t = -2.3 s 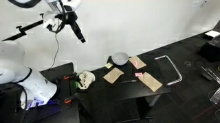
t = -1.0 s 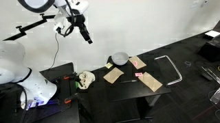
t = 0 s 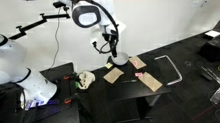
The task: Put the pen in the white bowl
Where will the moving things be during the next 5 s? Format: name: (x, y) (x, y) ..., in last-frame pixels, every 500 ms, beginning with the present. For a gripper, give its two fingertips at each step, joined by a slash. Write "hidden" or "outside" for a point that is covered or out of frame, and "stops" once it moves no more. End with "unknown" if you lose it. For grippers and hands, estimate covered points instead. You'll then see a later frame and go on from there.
gripper: (116, 57)/(114, 48) (119, 64)/(117, 55) (119, 71)/(117, 63) (119, 72)/(118, 64) (122, 75)/(120, 66) (127, 78)/(125, 69) (129, 82)/(127, 73) (130, 83)/(128, 75) (130, 84)/(128, 76) stops

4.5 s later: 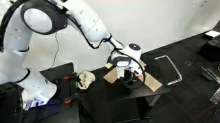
black pen: (129, 81) (129, 81) (129, 81) (129, 81) (129, 80) (129, 71) (128, 63) (124, 56) (119, 52) (116, 52) (117, 53)
gripper: (130, 85)/(127, 76) (129, 85)/(127, 76) (129, 84)/(128, 79) (129, 82)/(129, 81) (128, 81)/(128, 80) (129, 73)/(129, 72) (130, 64)/(130, 63) (126, 56)/(125, 55) (120, 51)/(120, 50) (117, 52)/(116, 51) (118, 53)/(117, 53)

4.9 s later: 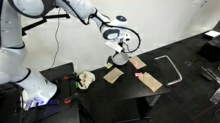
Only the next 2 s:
black pen: (117, 53) (119, 53) (120, 54) (121, 56) (121, 57)
gripper: (118, 53)/(117, 53) (120, 53)/(120, 53) (124, 54)/(120, 52) (131, 52)/(123, 48) (133, 50)/(125, 44)

